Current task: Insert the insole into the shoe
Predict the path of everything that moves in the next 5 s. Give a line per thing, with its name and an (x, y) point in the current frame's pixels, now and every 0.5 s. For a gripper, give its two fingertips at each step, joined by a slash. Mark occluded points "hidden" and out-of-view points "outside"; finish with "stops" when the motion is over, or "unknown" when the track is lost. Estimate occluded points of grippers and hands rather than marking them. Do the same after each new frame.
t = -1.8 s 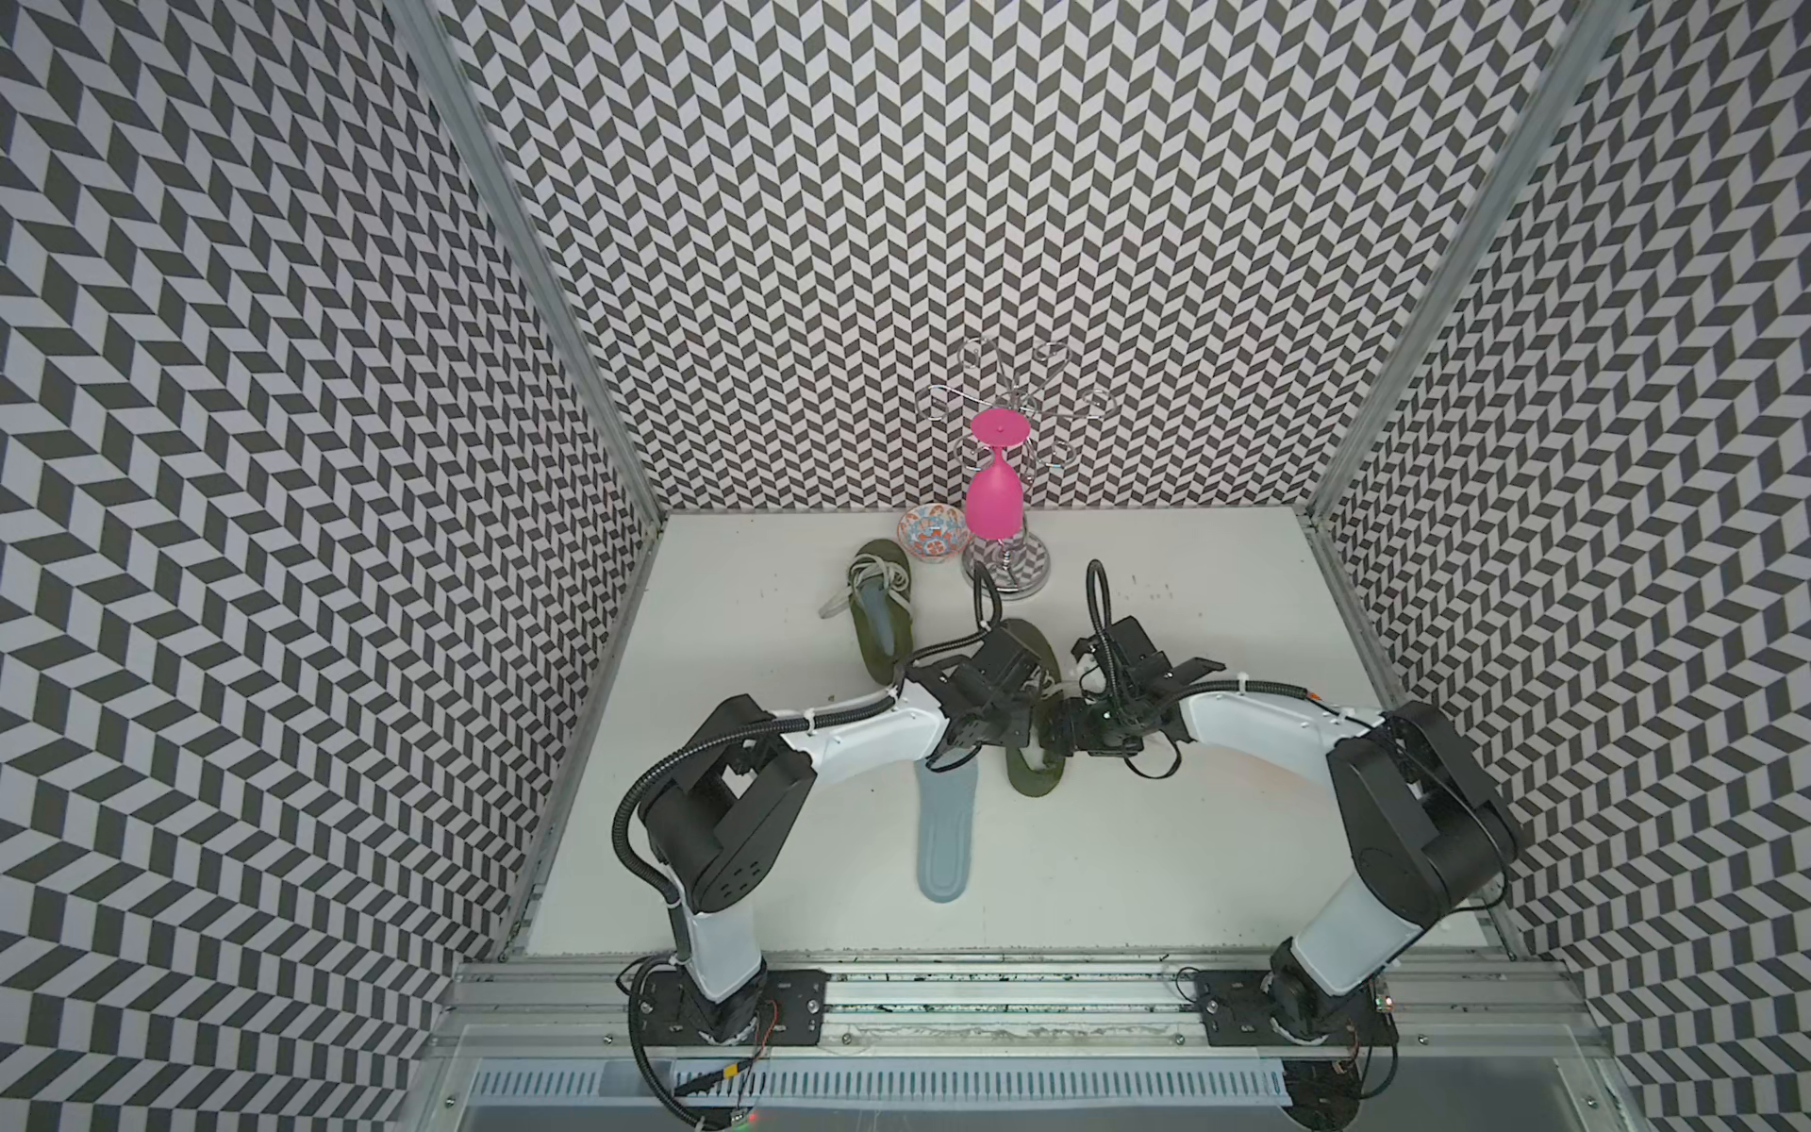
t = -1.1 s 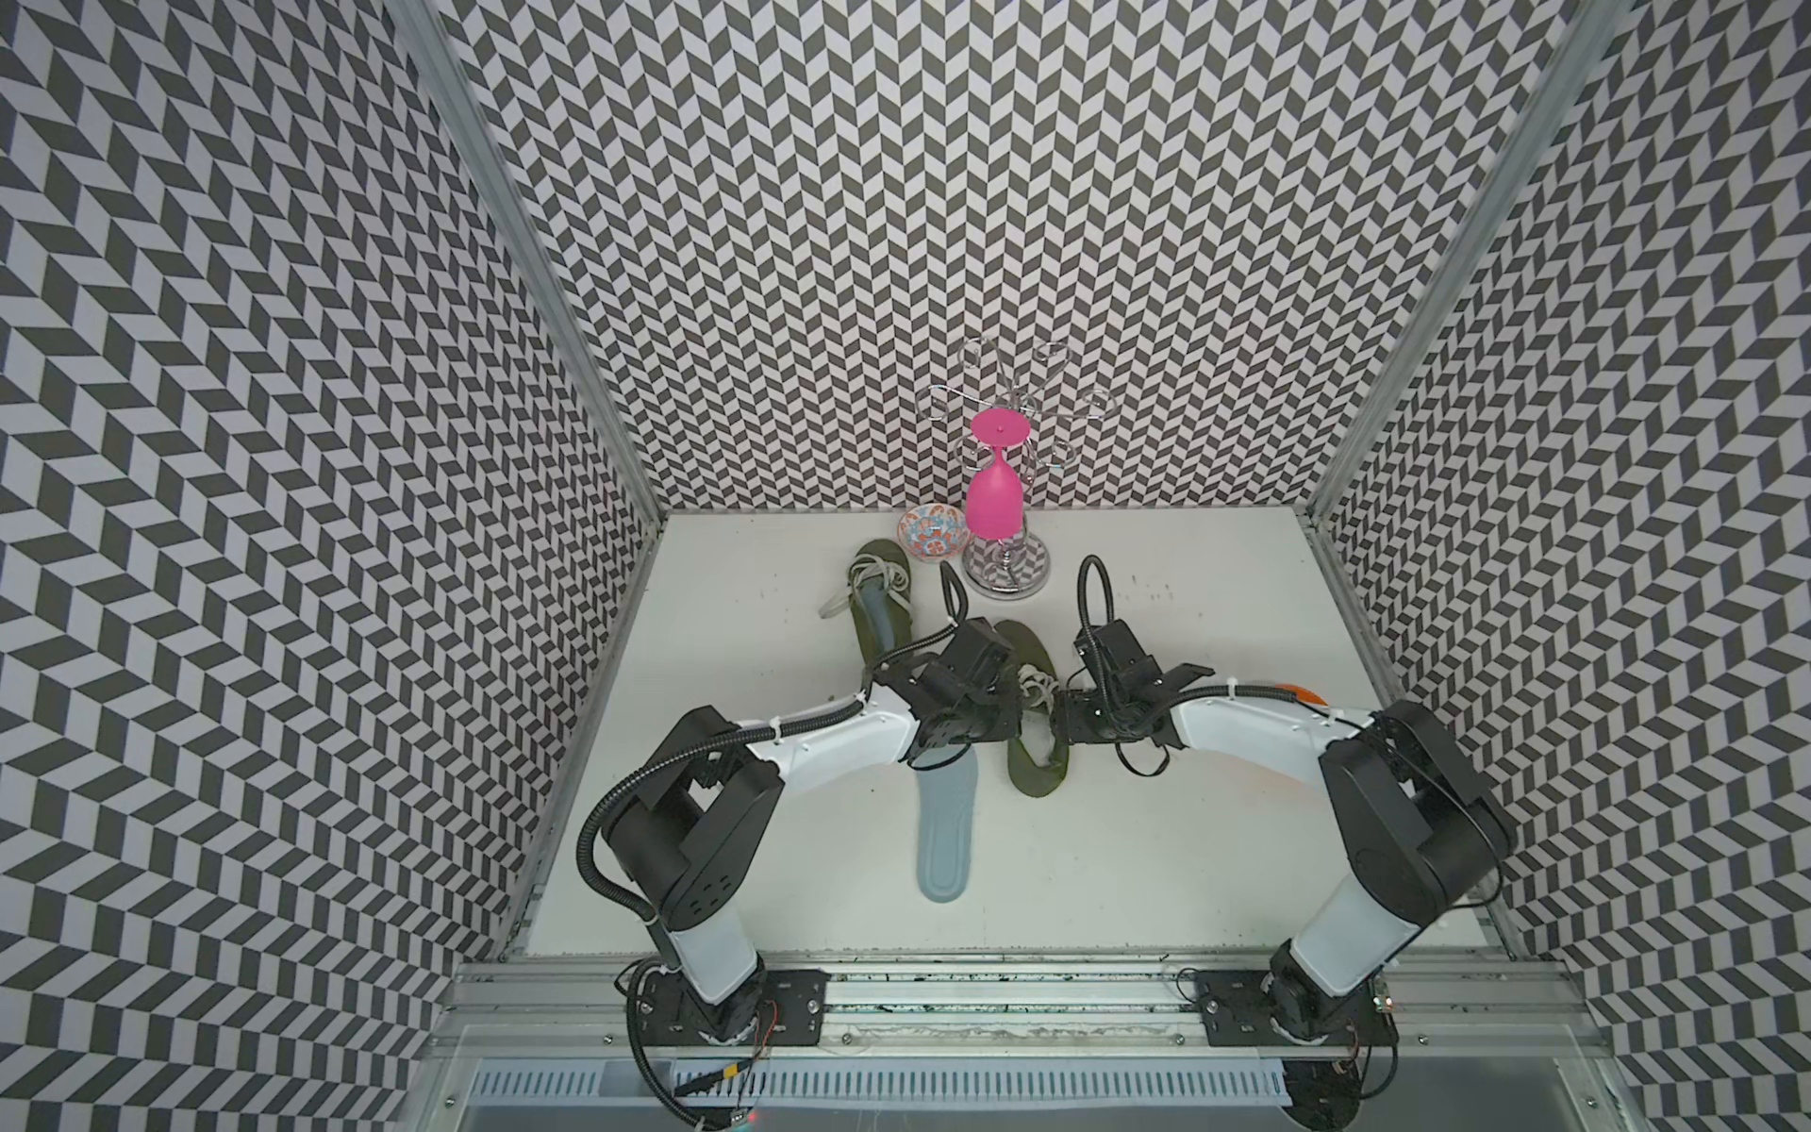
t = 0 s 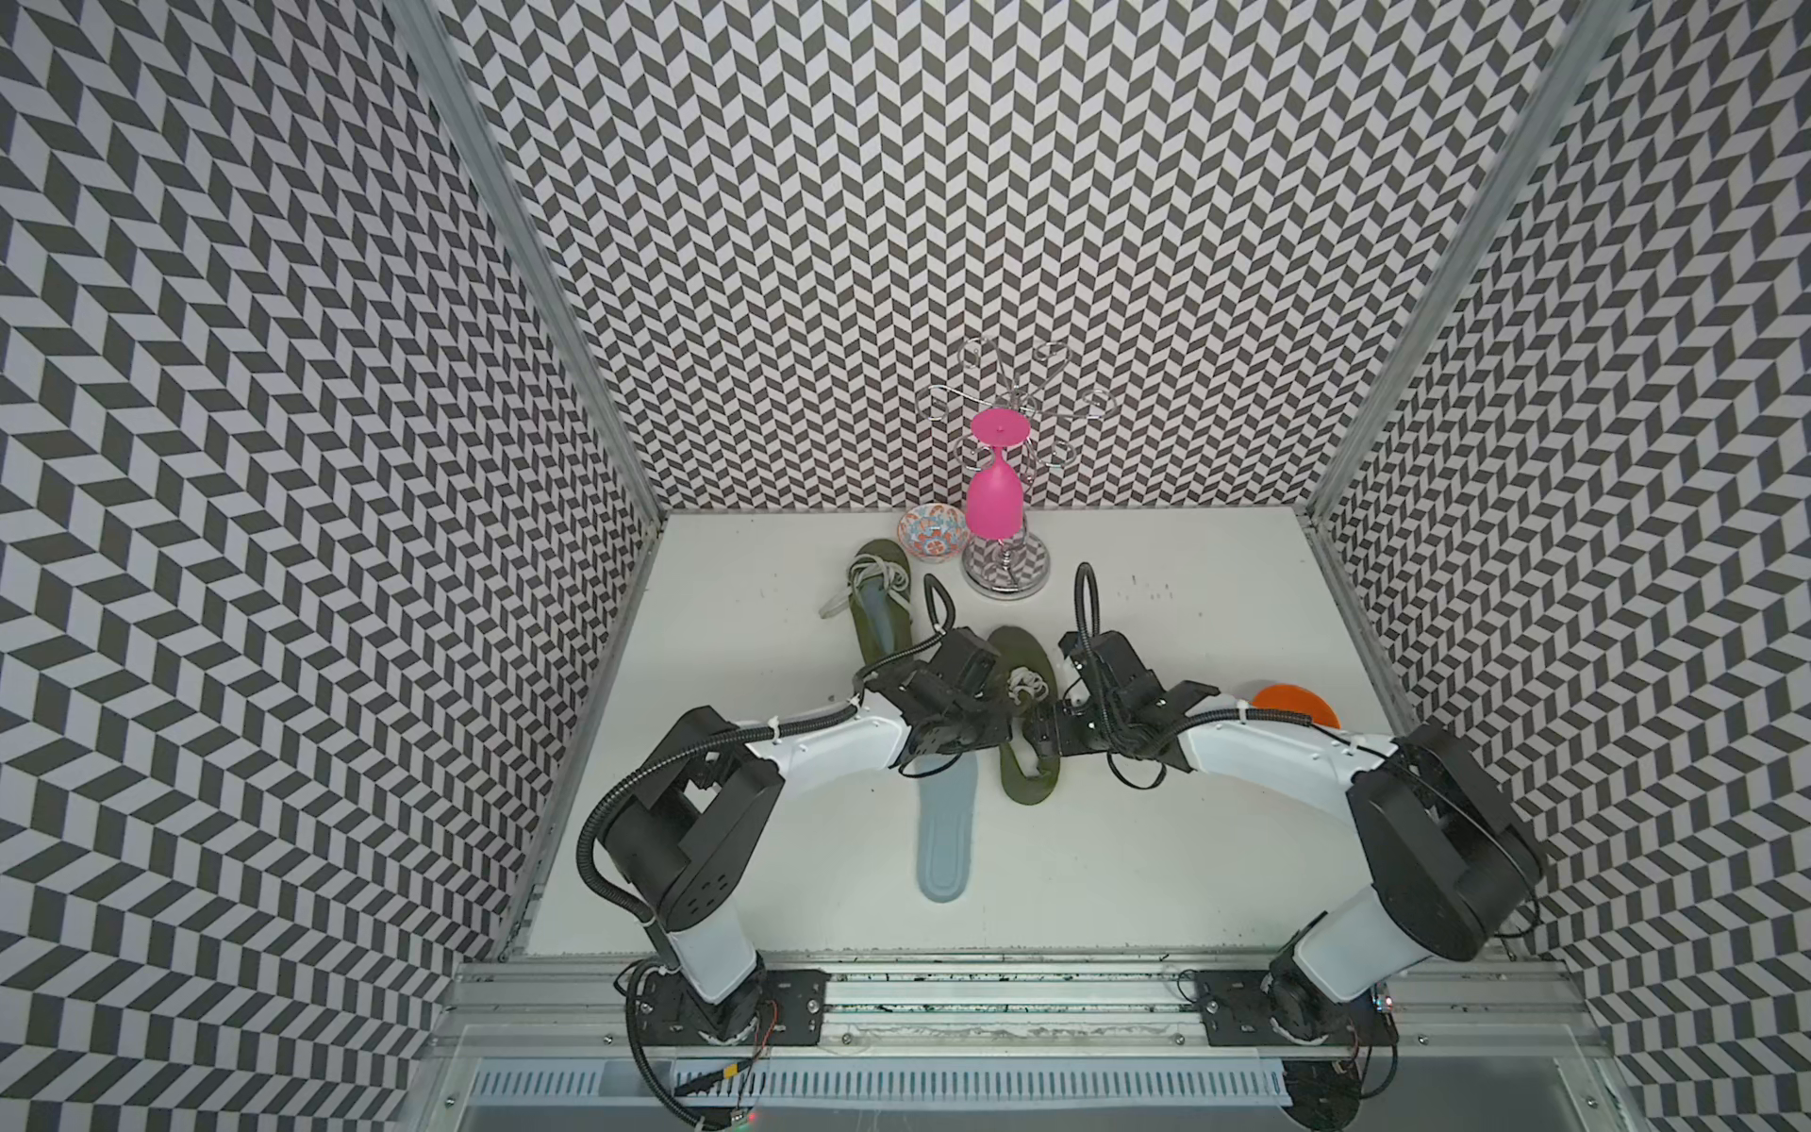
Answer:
robot's left gripper: (1003, 725)/(1005, 724) (1007, 718)/(1009, 718) (1000, 723)/(1003, 722) (983, 721)/(1026, 727) (991, 697)/(1020, 708) (980, 703)/(984, 703) (998, 714)/(1008, 711) (1016, 710)/(1019, 710) (1017, 717)/(1023, 716) (1012, 716)/(1045, 724) (1016, 657)/(1061, 699)
robot's right gripper: (1025, 731)/(1076, 725) (1049, 709)/(1095, 706) (1063, 709)/(1076, 708) (1050, 709)/(1059, 708) (1053, 706)/(1060, 706) (1042, 706)/(1048, 706) (1054, 699)/(1059, 699) (1069, 695)/(1073, 696) stops

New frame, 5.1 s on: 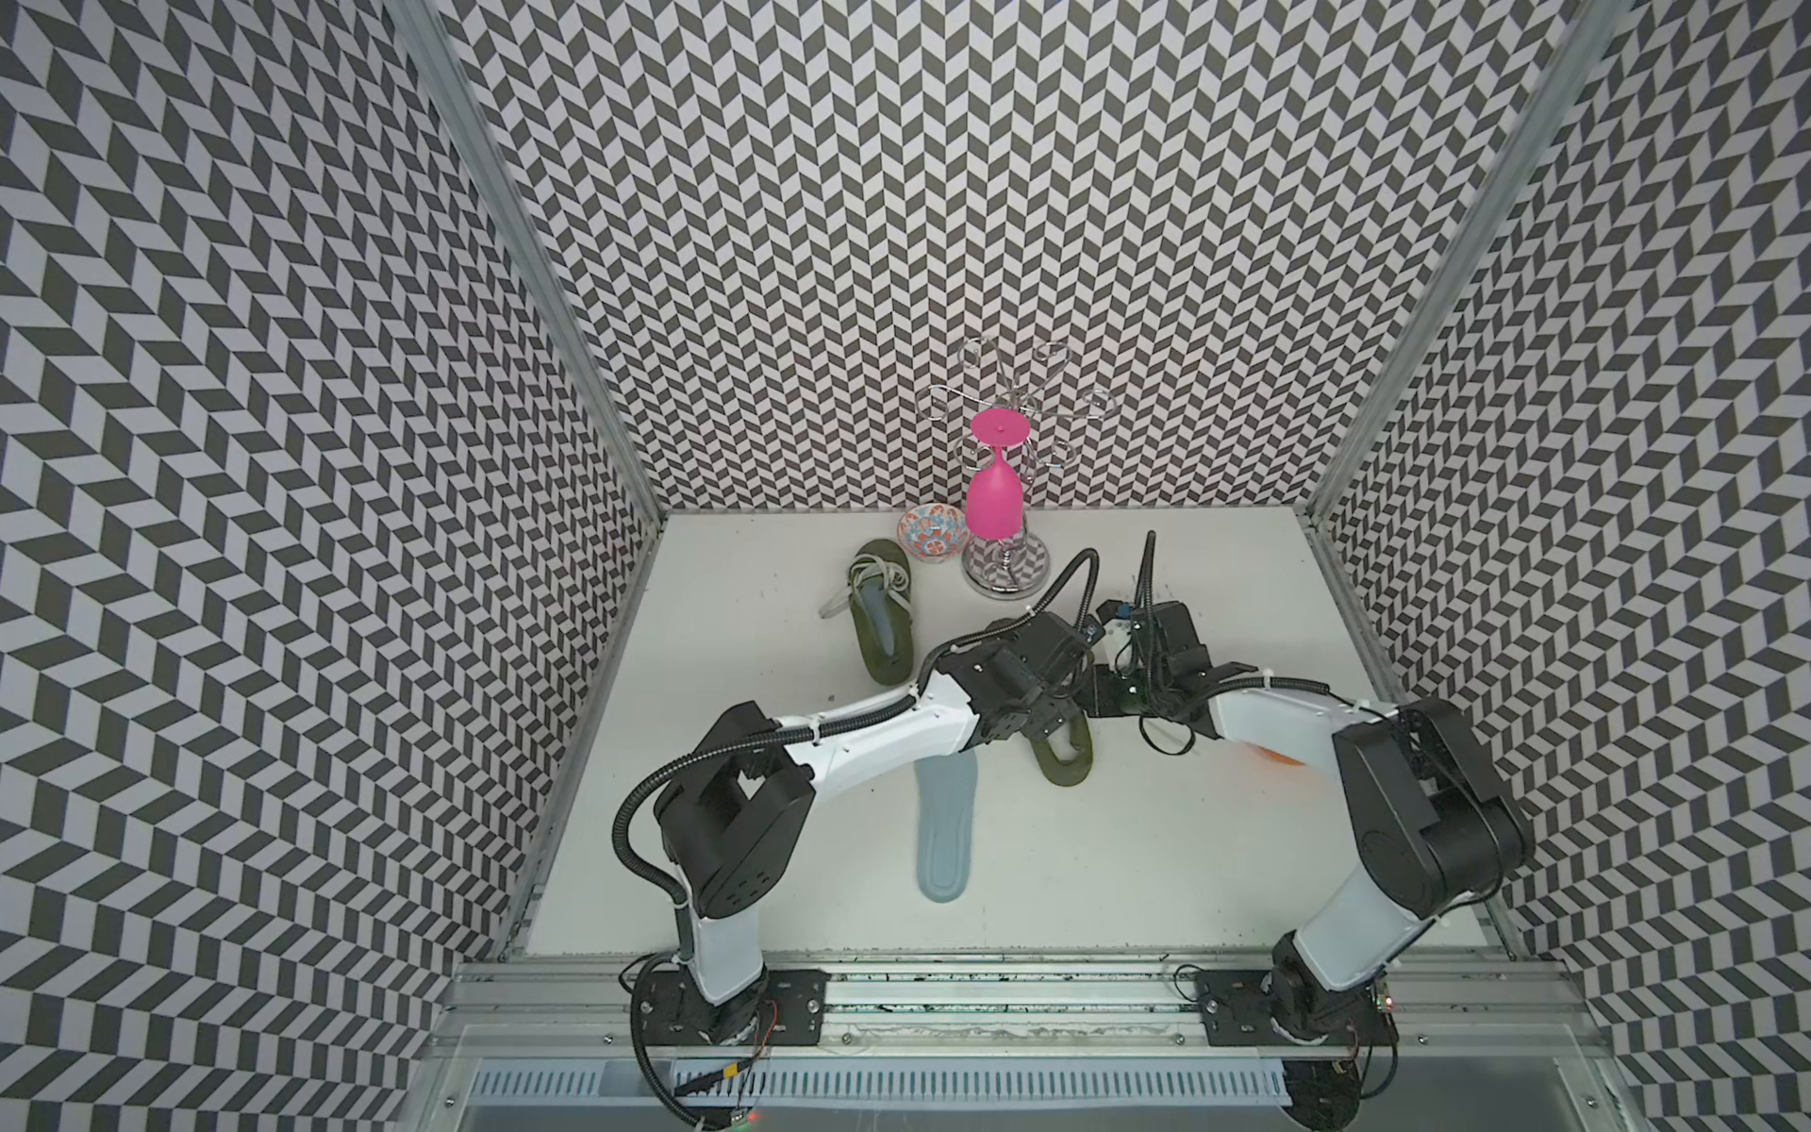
robot's left gripper: (1008, 648)/(1050, 698) (988, 606)/(1035, 662) (1010, 637)/(1046, 697) (1016, 636)/(1050, 696) (1027, 647)/(1053, 690) (1046, 674)/(1052, 680) (1049, 680)/(1052, 683) (1043, 690)/(1047, 692) (1050, 714)/(1070, 720) (1033, 700)/(1075, 730) (1034, 687)/(1064, 721)
robot's right gripper: (1068, 690)/(1075, 690) (1063, 675)/(1070, 674) (1069, 676)/(1076, 676) (1074, 675)/(1080, 675) (1079, 677)/(1087, 678) (1080, 725)/(1112, 734) (1068, 734)/(1105, 751) (1090, 732)/(1127, 752) (1119, 730)/(1135, 737) stops

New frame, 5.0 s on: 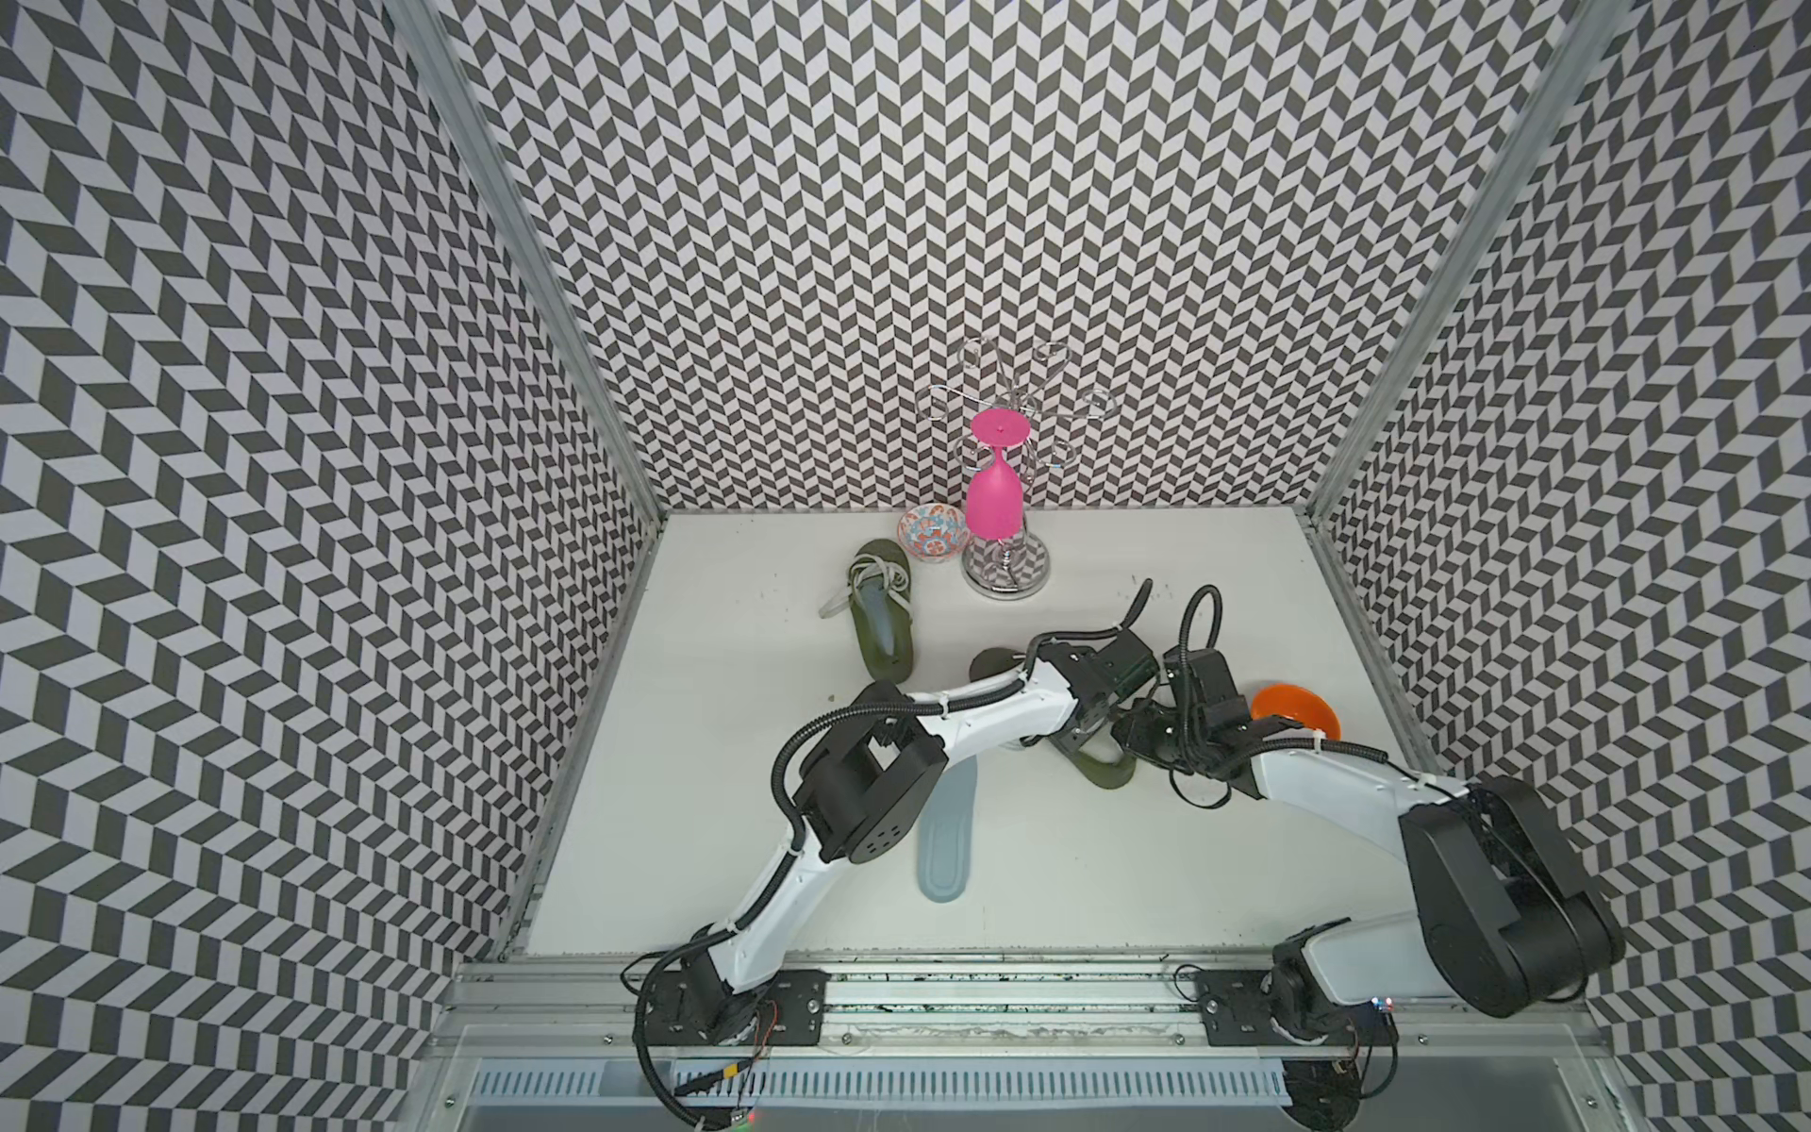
robot's left gripper: (1034, 687)/(1064, 721) (1047, 701)/(1054, 707) (1042, 690)/(1046, 692) (1040, 689)/(1044, 691) (1028, 693)/(1032, 693) (1026, 688)/(1031, 688) (996, 659)/(1020, 665) (1006, 667)/(1008, 667) (1010, 672)/(1030, 679) (1017, 664)/(1064, 700) (1018, 662)/(1054, 704)

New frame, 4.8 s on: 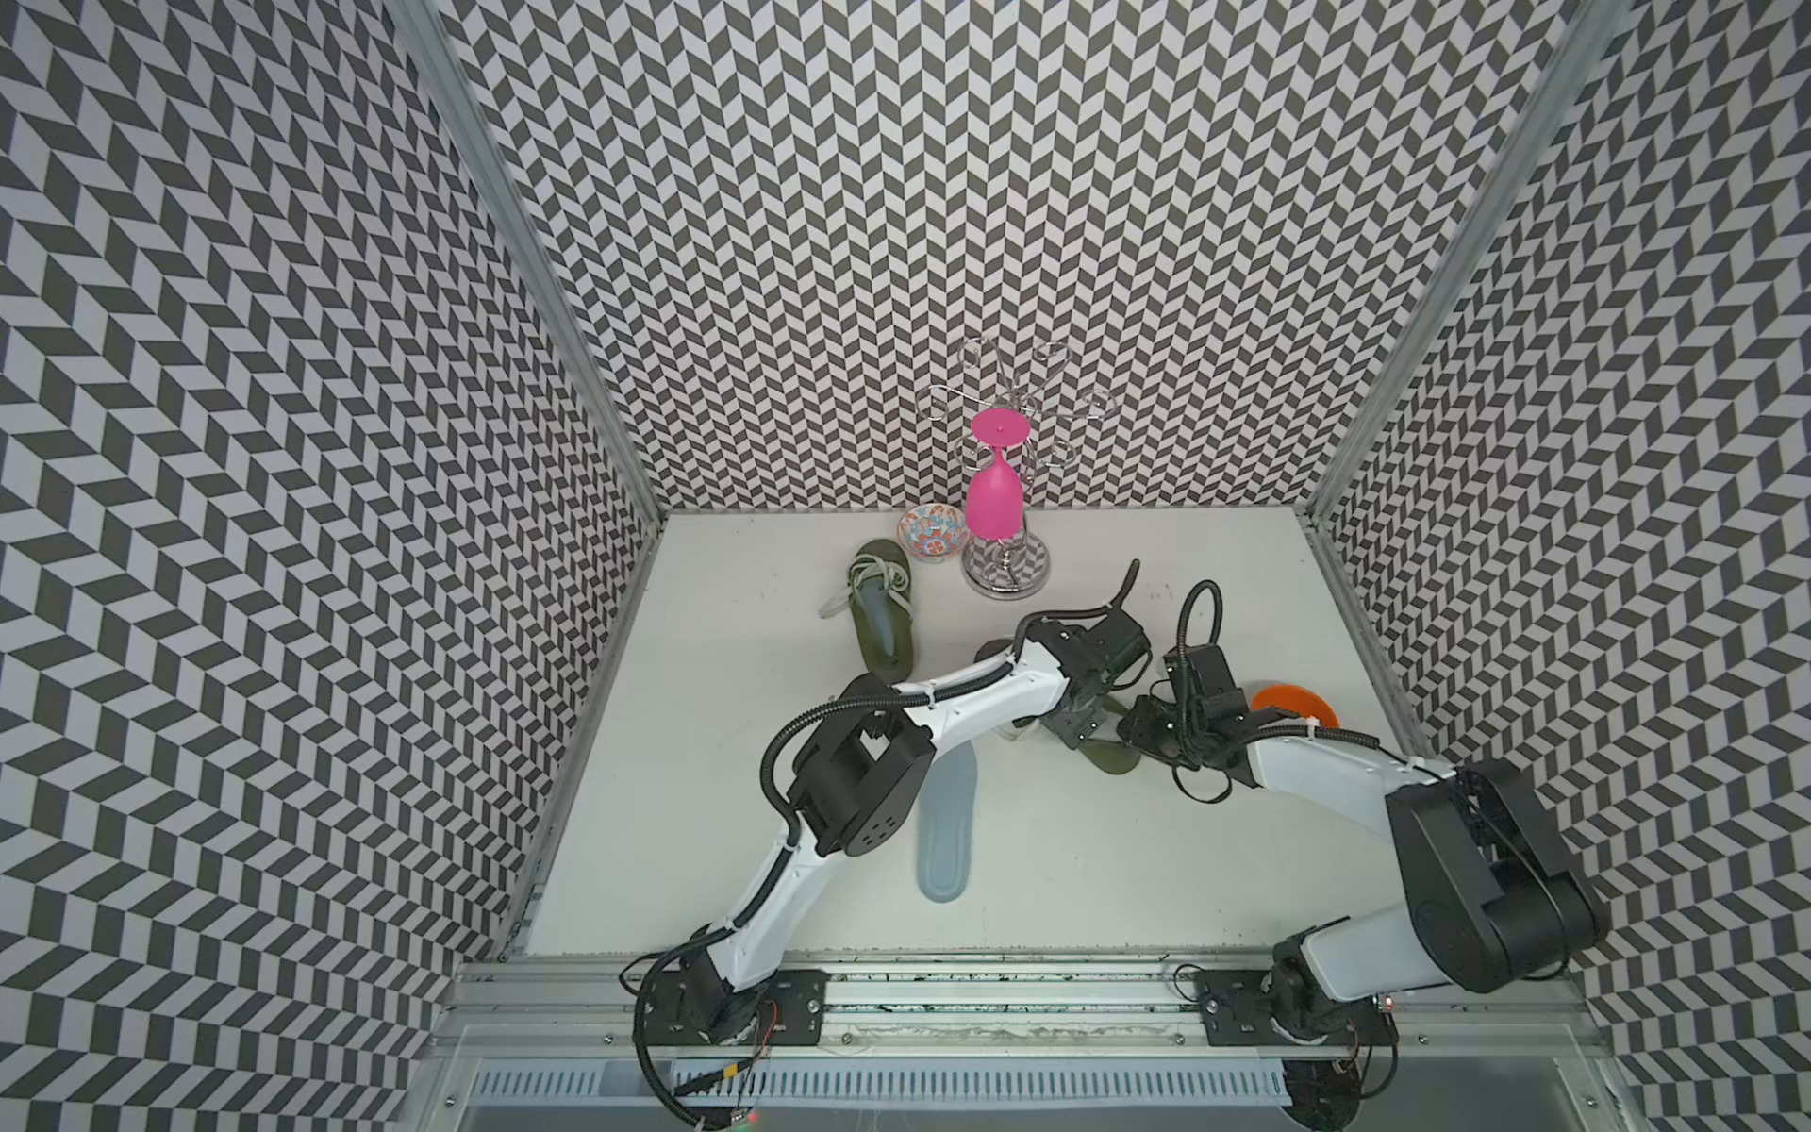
robot's left gripper: (1021, 668)/(1066, 718) (1026, 668)/(1051, 691) (1029, 657)/(1046, 669) (1031, 665)/(1035, 668) (1021, 654)/(1026, 656) (1022, 656)/(1029, 658) (1035, 658)/(1039, 659) (1038, 644)/(1063, 655) (1031, 632)/(1071, 647) (922, 741)/(965, 742) (918, 790)/(943, 786)
robot's right gripper: (1119, 727)/(1135, 734) (1116, 727)/(1131, 734) (1111, 723)/(1132, 732) (1115, 721)/(1137, 730) (1112, 702)/(1131, 709) (1117, 713)/(1132, 719) (1122, 713)/(1146, 722) (1115, 662)/(1150, 672) (1118, 677)/(1155, 687) (1116, 677)/(1152, 684) (1100, 701)/(1135, 707)

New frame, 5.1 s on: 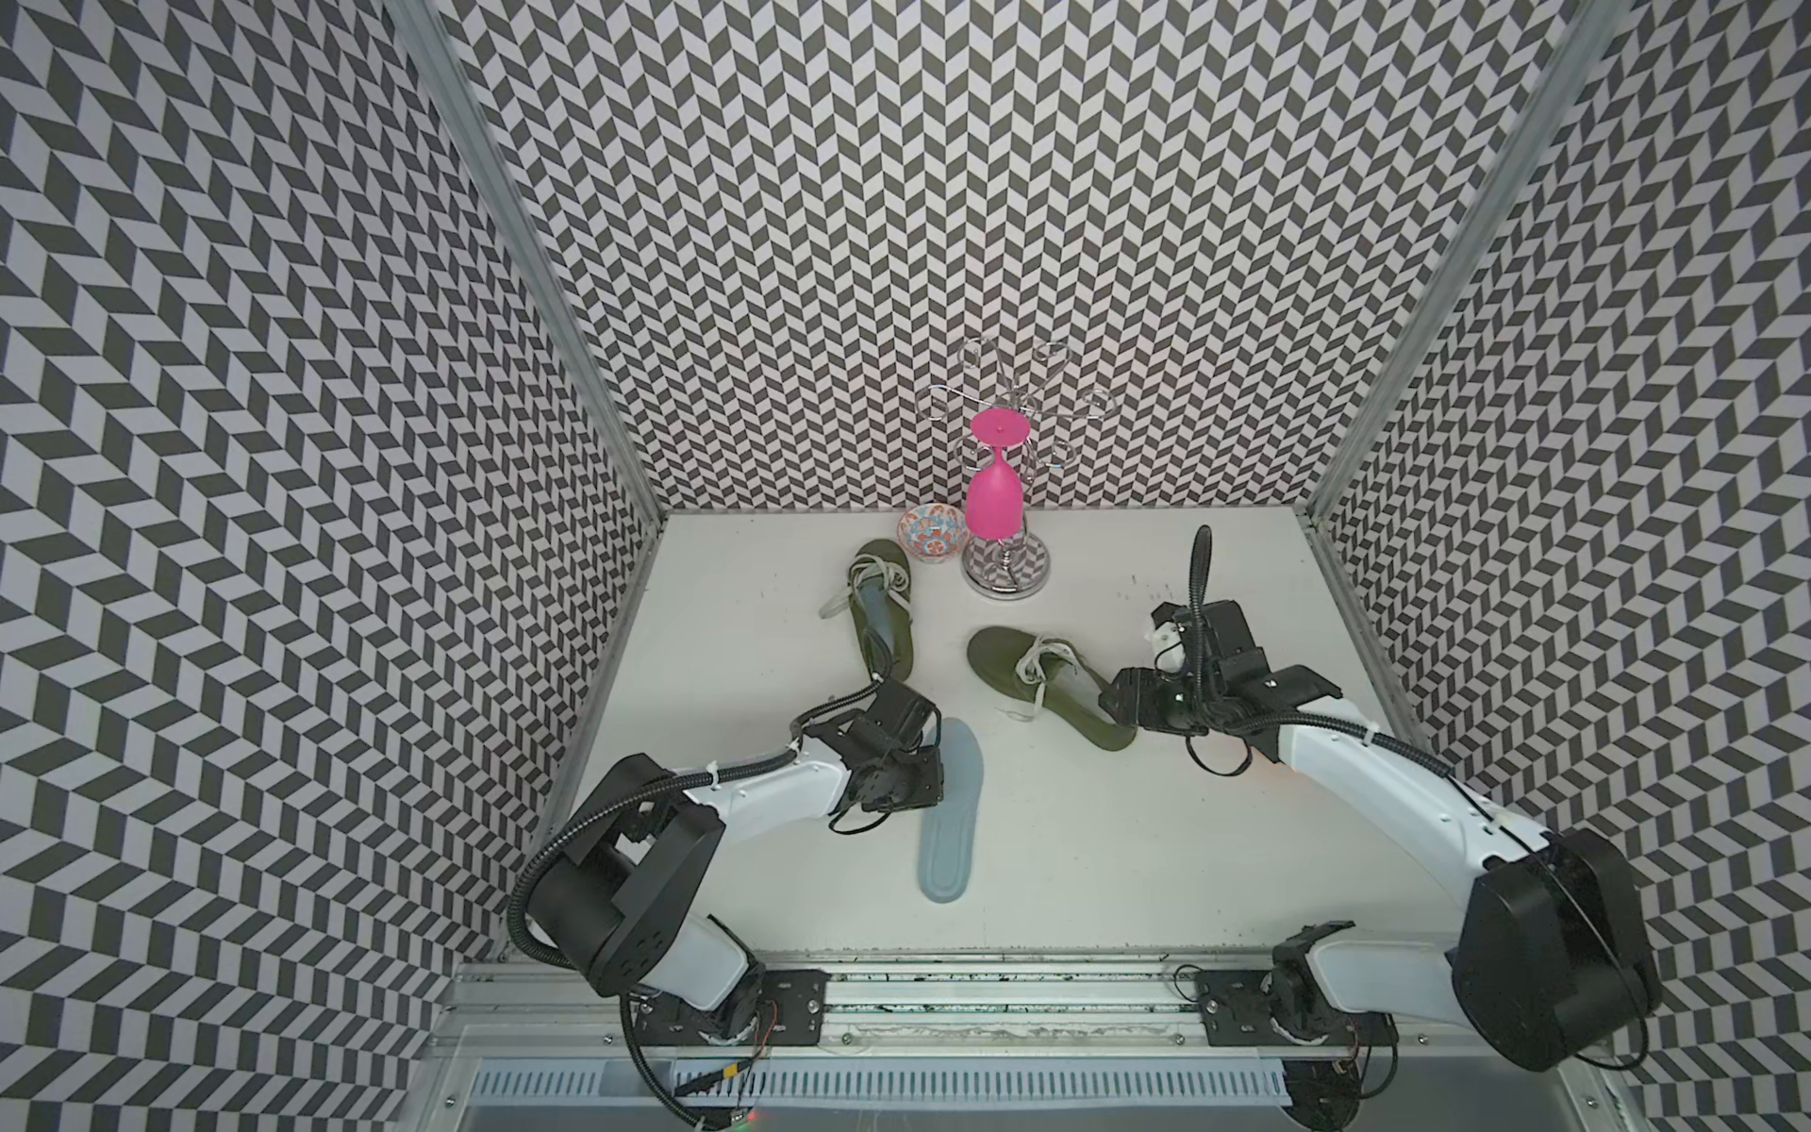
light blue insole: (951, 809) (971, 749) (990, 688) (1001, 686) (1016, 696) (1022, 730) stops
robot's left gripper: (923, 791)/(940, 788) (938, 755)/(940, 755) (966, 670)/(968, 669) (981, 670)/(983, 670) (969, 688)/(1018, 692) (966, 628)/(998, 659) (980, 652)/(998, 686) (995, 683)/(996, 684) stops
robot's right gripper: (1100, 701)/(1135, 707) (1094, 695)/(1129, 697) (1033, 678)/(1059, 680) (1013, 694)/(1025, 698) (1028, 699)/(1033, 698) (1042, 743)/(1046, 741) (1035, 746)/(1039, 743) (1032, 744)/(1037, 741) (1022, 743)/(1048, 724) (1001, 754)/(1034, 724) (1001, 749)/(1040, 713)

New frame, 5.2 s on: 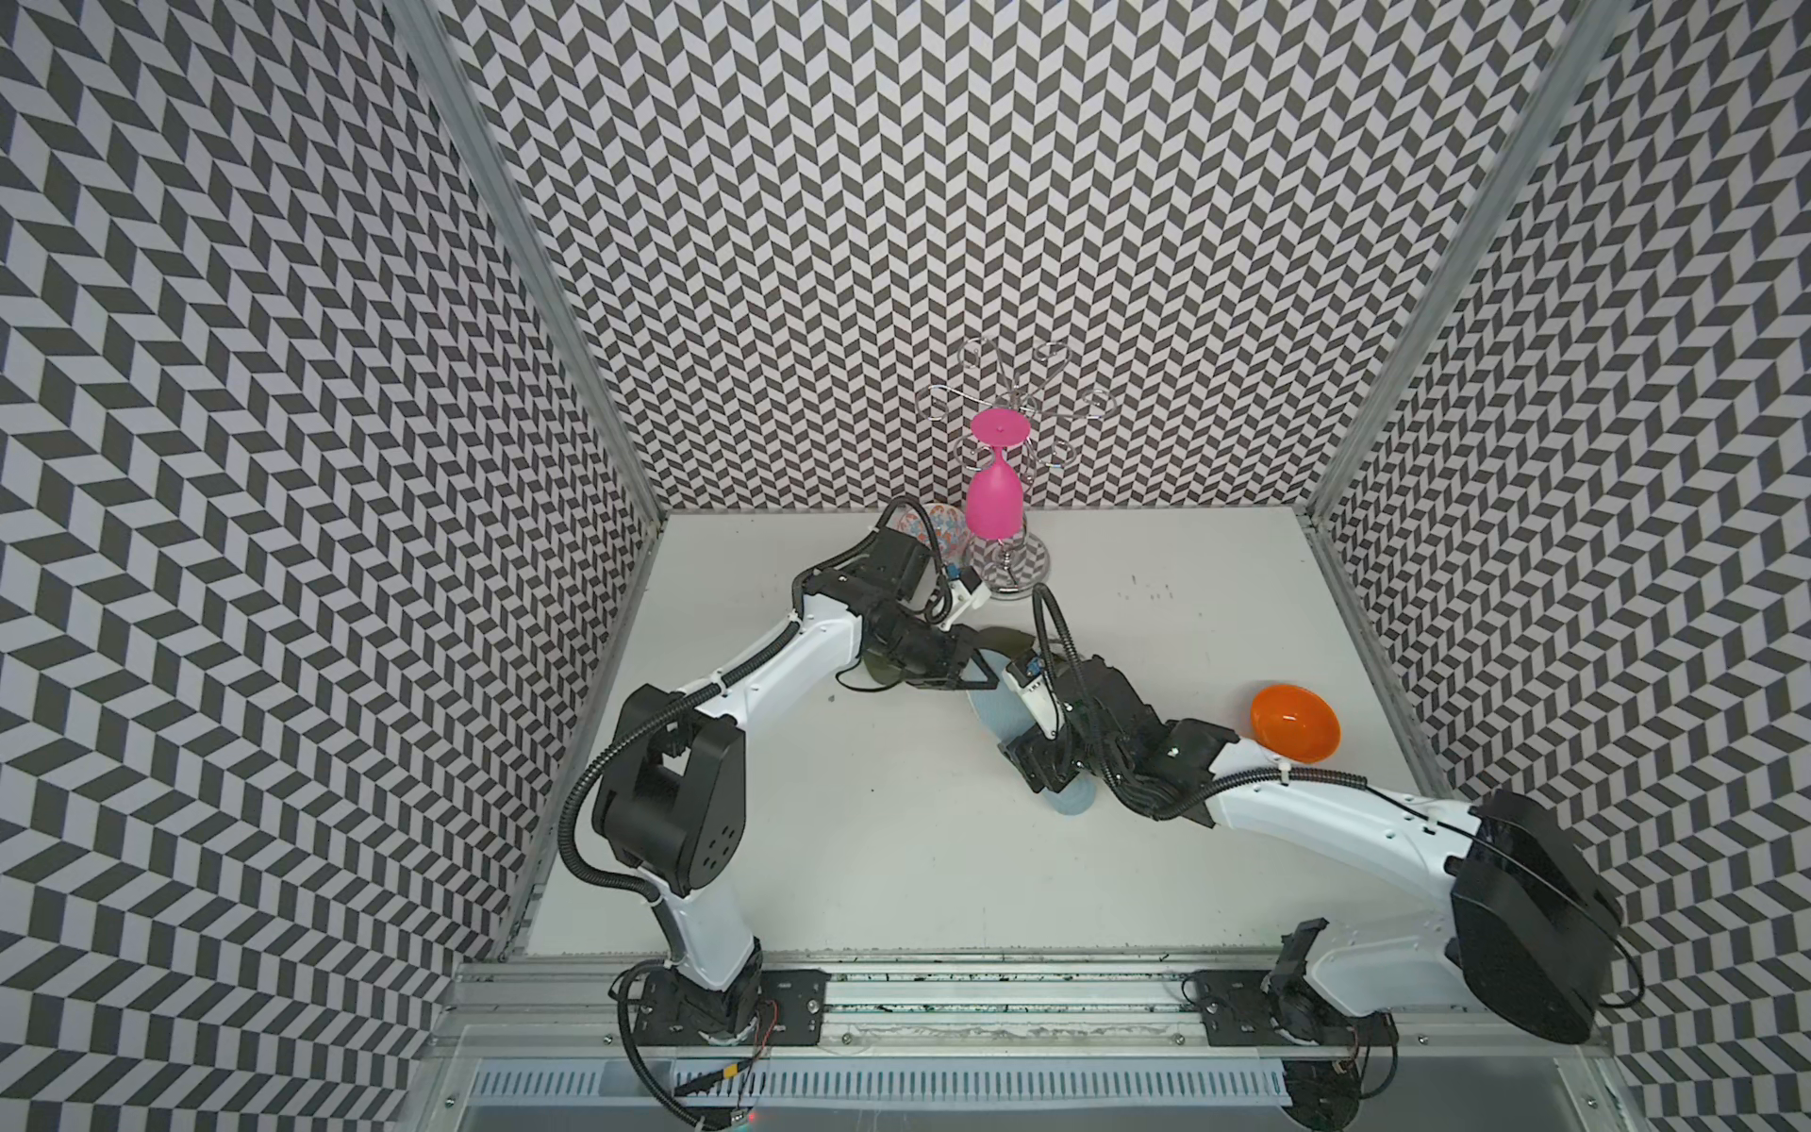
light blue insole: (1030, 730) (1019, 727) (1022, 730) (1024, 733) (1027, 736) (1163, 665) (1194, 676) (1200, 671) (1193, 690) (1186, 709) (1180, 724)
robot's left gripper: (995, 685)/(997, 685) (992, 683)/(995, 683) (980, 683)/(991, 682) (969, 676)/(994, 676) (927, 598)/(958, 596) (989, 636)/(1033, 647) (1056, 663)/(1089, 679) (1050, 669)/(1075, 685) (1055, 660)/(1077, 675) (1054, 669)/(1055, 670) (1051, 656)/(1054, 658)
robot's right gripper: (1000, 749)/(1040, 711) (992, 746)/(1035, 707) (1001, 737)/(1031, 711) (1009, 746)/(1030, 727) (1016, 736)/(1035, 721) (1142, 663)/(1166, 662) (1179, 672)/(1200, 674) (1183, 667)/(1204, 671) (1176, 665)/(1196, 670) (1172, 666)/(1192, 670) (1156, 727)/(1175, 730)

